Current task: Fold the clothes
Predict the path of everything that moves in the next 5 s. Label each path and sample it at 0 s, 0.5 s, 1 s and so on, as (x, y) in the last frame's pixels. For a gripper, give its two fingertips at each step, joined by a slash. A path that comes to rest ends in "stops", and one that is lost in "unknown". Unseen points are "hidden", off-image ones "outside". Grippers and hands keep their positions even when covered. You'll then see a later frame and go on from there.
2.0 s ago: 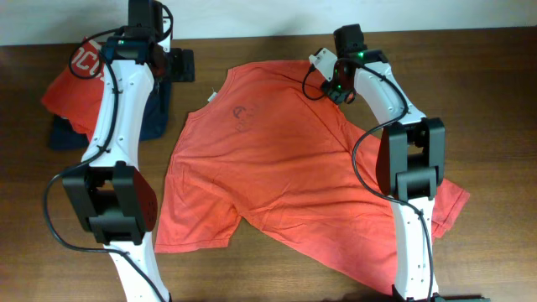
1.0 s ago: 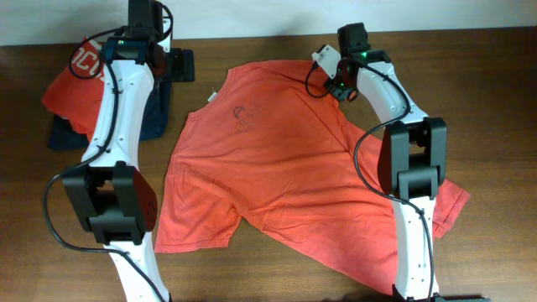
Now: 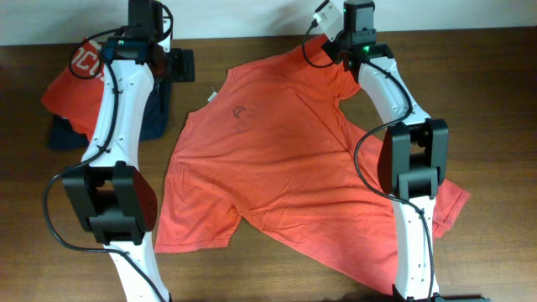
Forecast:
robot's right gripper: (334, 31)/(334, 31) (328, 40)/(330, 37) (323, 19)/(355, 3) (362, 53)/(367, 52) (363, 66)/(364, 66) (355, 80)/(355, 80) (366, 67)/(366, 67) (384, 43)/(394, 42) (435, 40)/(450, 42) (465, 129)/(490, 133) (438, 187)/(460, 195)

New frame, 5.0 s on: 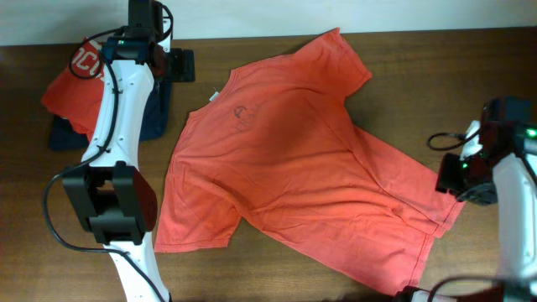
robot's right gripper: (438, 187)/(460, 195) (427, 186)/(446, 194) (413, 194)/(431, 204) (402, 212)/(419, 222) (407, 203)/(424, 212) (374, 170)/(392, 172) (371, 162)/(389, 161) (365, 169)/(381, 166) (367, 171)/(374, 170) (387, 147)/(388, 147) (409, 126)/(410, 126)

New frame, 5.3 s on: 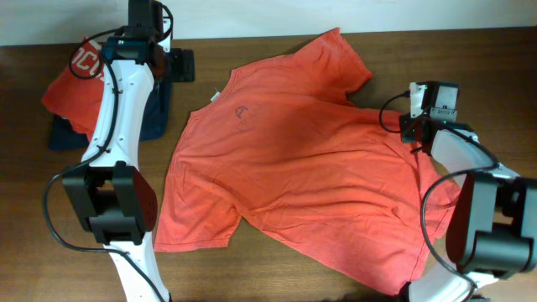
robot's right gripper: (414, 122)/(420, 121) (426, 123)/(443, 122) (431, 165)/(451, 173) (433, 202)/(443, 210) (427, 204)/(436, 214) (427, 204)/(434, 212) (431, 205)/(431, 206) (461, 162)/(461, 162) (481, 146)/(481, 147) (498, 138)/(522, 162) (471, 149)/(486, 164)

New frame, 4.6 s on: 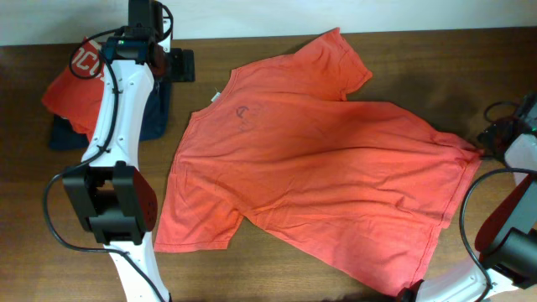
robot's left gripper: (146, 72)/(187, 70) (146, 72)/(187, 70) (146, 72)/(187, 70) (146, 72)/(187, 70) (146, 72)/(187, 70) (146, 72)/(187, 70) (146, 72)/(187, 70) (146, 71)/(187, 69) (146, 71)/(187, 69) (184, 55)/(202, 54) (262, 63)/(262, 63)
robot's right gripper: (494, 138)/(519, 161) (470, 149)/(484, 163) (472, 149)/(484, 165) (475, 152)/(484, 166) (490, 143)/(490, 143) (507, 132)/(508, 134) (509, 116)/(528, 134) (508, 114)/outside (467, 129)/(497, 158) stops

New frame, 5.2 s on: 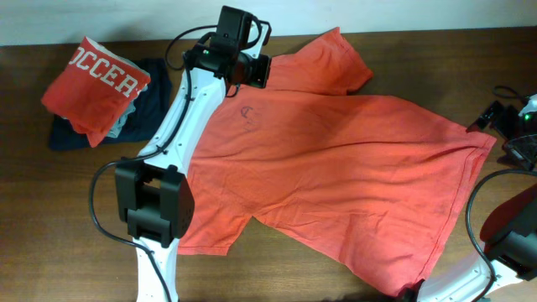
robot's left gripper: (258, 70)/(259, 70) (232, 73)/(232, 73) (230, 104)/(230, 104) (228, 88)/(228, 88) (255, 18)/(255, 18) (294, 35)/(294, 35) (295, 55)/(295, 55) (294, 68)/(294, 68) (289, 86)/(289, 86) (275, 95)/(276, 96) (281, 53)/(282, 53)
robot's right gripper: (467, 130)/(498, 159) (467, 130)/(498, 159) (467, 130)/(498, 159) (475, 116)/(505, 144) stops

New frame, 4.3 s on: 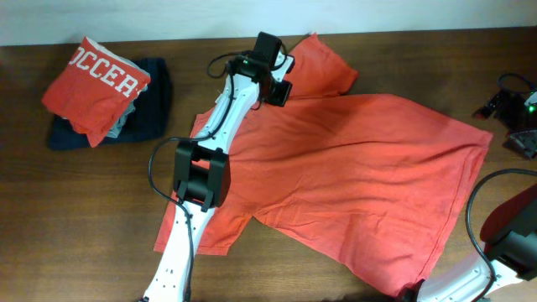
robot's left gripper: (281, 97)/(281, 97) (278, 52)/(282, 53) (288, 63)/(288, 63) (292, 74)/(292, 74) (280, 73)/(280, 73) (247, 63)/(248, 63) (234, 49)/(245, 50) (179, 13)/(199, 10) (138, 43)/(176, 29) stops
robot's right gripper: (474, 114)/(503, 142) (473, 114)/(503, 142) (473, 114)/(503, 142) (473, 114)/(503, 142) (473, 114)/(503, 142) (473, 114)/(503, 142) (473, 114)/(503, 142) (473, 113)/(503, 142) (472, 106)/(503, 131) (470, 116)/(471, 117) (438, 106)/(438, 106)

